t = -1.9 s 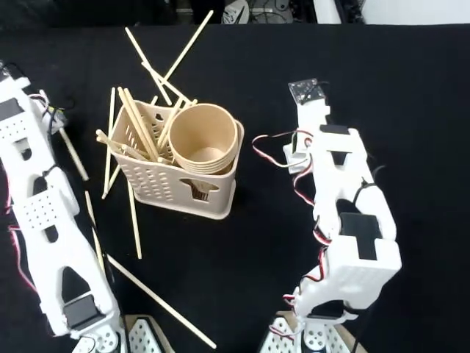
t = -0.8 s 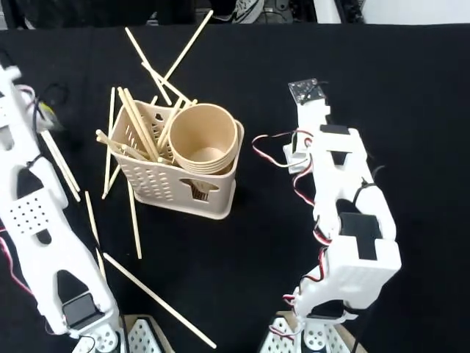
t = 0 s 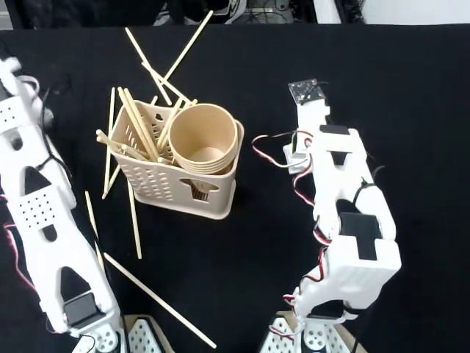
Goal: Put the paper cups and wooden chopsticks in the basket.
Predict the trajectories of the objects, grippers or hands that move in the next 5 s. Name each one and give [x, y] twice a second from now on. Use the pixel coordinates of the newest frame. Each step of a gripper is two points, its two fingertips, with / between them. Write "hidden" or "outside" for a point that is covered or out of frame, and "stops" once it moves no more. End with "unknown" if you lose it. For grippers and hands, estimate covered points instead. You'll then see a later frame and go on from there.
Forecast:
wooden chopstick: hidden [31, 79] [53, 75] [95, 85] [133, 79] [136, 100] [140, 121] [141, 129] stops
wooden chopstick: hidden [32, 86] [51, 82] [95, 90] [133, 88] [136, 108] [138, 127] [140, 135] stops
left gripper: [44, 138]/[50, 135] [23, 79]/[30, 74] [31, 38]/[42, 30] [86, 82]/[104, 79] [128, 79]/[142, 81] [94, 123]/[115, 119] [61, 166]/[87, 158] [73, 232]/[102, 222] [85, 250]/[103, 240] [82, 239]/[90, 235] [96, 196]/[126, 195]

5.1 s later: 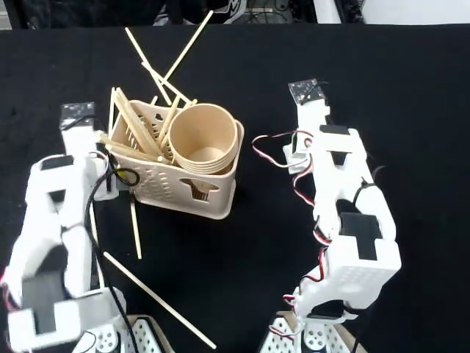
wooden chopstick: [97, 249] [95, 241] [84, 232] [86, 229] stops
wooden chopstick: [109, 140] [108, 140] [95, 153] [39, 125] [45, 108] [93, 99] [136, 104] [146, 128] stops
wooden chopstick: [130, 147] [123, 146] [98, 158] [41, 132] [49, 118] [99, 112] [145, 114] [157, 128] stops
wooden chopstick: [131, 200] [112, 200] [92, 188] hidden hidden hidden [137, 136] [98, 212] [97, 211] [93, 204] [65, 163]
left gripper: [99, 188]/[133, 187] [99, 180]/[112, 179] [90, 179]/[99, 178] [39, 148]/[48, 146] [48, 131]/[63, 129] [96, 124]/[121, 121] [125, 117]/[161, 113] [36, 139]/[82, 124] [58, 196]/[93, 191] [88, 201]/[103, 197] [59, 158]/[72, 155]

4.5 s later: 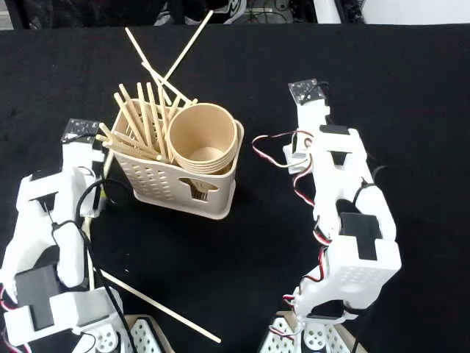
beige plastic basket: [178, 161] [178, 161] [178, 161] [178, 161] [178, 161] [178, 161] [149, 171] [126, 179] stops
stack of paper cups: [203, 142] [203, 142] [203, 142] [203, 142] [203, 142] [203, 142] [158, 165] [120, 183] stops
wooden chopstick: [142, 129] [142, 129] [142, 129] [142, 129] [143, 127] [143, 127] [114, 134] [99, 131] stops
wooden chopstick: [140, 134] [140, 134] [140, 134] [140, 134] [140, 134] [140, 134] [112, 140] [96, 140] stops
wooden chopstick: [146, 128] [146, 128] [146, 128] [146, 128] [148, 126] [148, 126] [128, 128] [119, 129] stops
wooden chopstick: [157, 128] [157, 128] [157, 128] [157, 128] [162, 129] [162, 129] [140, 127] [130, 129] stops
wooden chopstick: [93, 204] [65, 163] [38, 122] [65, 64] [166, 132] [165, 131] [143, 133] [134, 137] stops
left gripper: [88, 201]/[103, 197] [59, 158]/[72, 155] [29, 114]/[41, 112] [66, 69]/[77, 66] [104, 108]/[141, 100] [33, 171]/[68, 163] [40, 193]/[67, 183] [39, 196]/[61, 187] [33, 176]/[53, 165] [30, 167]/[49, 156] [14, 163]/[33, 151]
right gripper: [301, 160]/[311, 159] [301, 160]/[311, 159] [301, 160]/[311, 159] [301, 160]/[311, 159] [301, 160]/[311, 159] [301, 166]/[311, 165] [250, 213]/[259, 205] [205, 281]/[214, 264] [196, 315]/[202, 297] [187, 329]/[192, 312] [185, 326]/[188, 315]

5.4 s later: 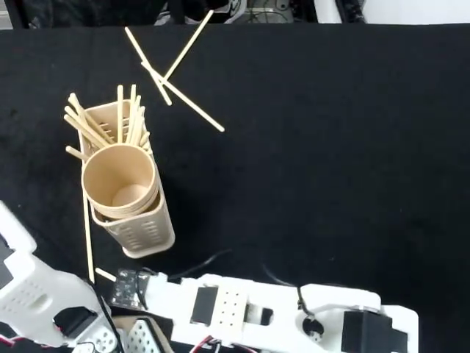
wooden chopstick: [159, 305] [169, 303] [187, 295] [162, 221] [136, 156] [108, 126] [80, 95] [60, 77] [75, 108] [90, 138] [99, 157]
left gripper: outside outside outside outside outside outside outside [3, 154]/[21, 141] [4, 160]/[22, 147] [5, 166]/[24, 153] [6, 170]/[25, 158]
right gripper: [188, 324]/[190, 318] [206, 313]/[207, 307] [224, 298]/[225, 292] [211, 250]/[215, 242] [191, 205]/[198, 194] [149, 165]/[155, 156] [106, 126]/[113, 118] [83, 97]/[91, 91] [140, 114]/[153, 105] [197, 130]/[214, 120] [218, 147]/[238, 135]

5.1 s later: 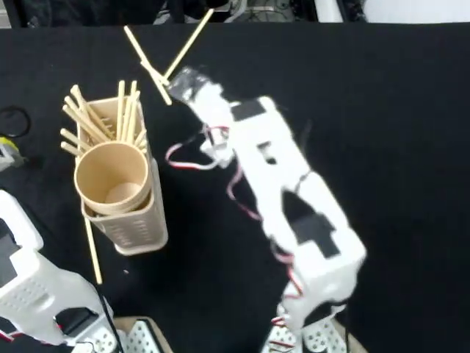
wooden chopstick: [183, 96] [183, 95] [179, 99] [181, 116] [193, 81] [198, 79] [181, 114] [177, 95] [207, 70] [200, 72] [197, 78]
left gripper: [6, 171]/[25, 159] [6, 171]/[25, 159] [7, 171]/[27, 159] [7, 171]/[27, 159] [7, 171]/[27, 159] [7, 171]/[27, 159] [1, 169]/[15, 158] outside [48, 98]/[94, 70] [106, 98]/[149, 85] [148, 102]/[190, 98]
right gripper: [211, 151]/[232, 138] [202, 131]/[221, 117] [200, 128]/[213, 118] [203, 137]/[210, 131] [219, 117]/[225, 113] [225, 116]/[231, 112] [238, 161]/[244, 155] [246, 164]/[254, 157] [248, 151]/[259, 144] [237, 161]/[248, 153] [235, 171]/[246, 163]

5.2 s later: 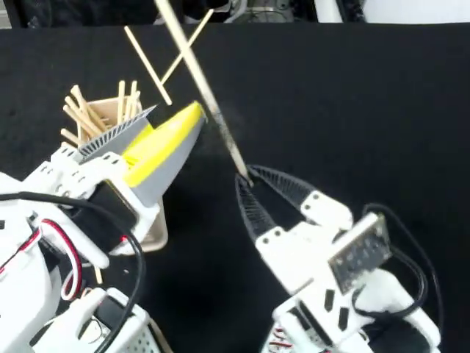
wooden chopstick: [199, 79] [170, 107] [166, 111] [176, 104] [176, 101] [177, 101] [177, 101] [176, 102] stops
left gripper: [157, 105]/[198, 102] [172, 96]/[212, 93] [176, 98]/[215, 96] [168, 99]/[211, 95] [169, 94]/[203, 94] [164, 91]/[200, 91] [159, 86]/[203, 83] [156, 79]/[203, 72] [166, 81]/[202, 76] [170, 82]/[196, 78] [171, 81]/[189, 79]
right gripper: [237, 174]/[248, 166] [218, 192]/[227, 183] [216, 194]/[225, 185] [221, 189]/[230, 180] [217, 185]/[227, 176] [220, 186]/[229, 177] stops

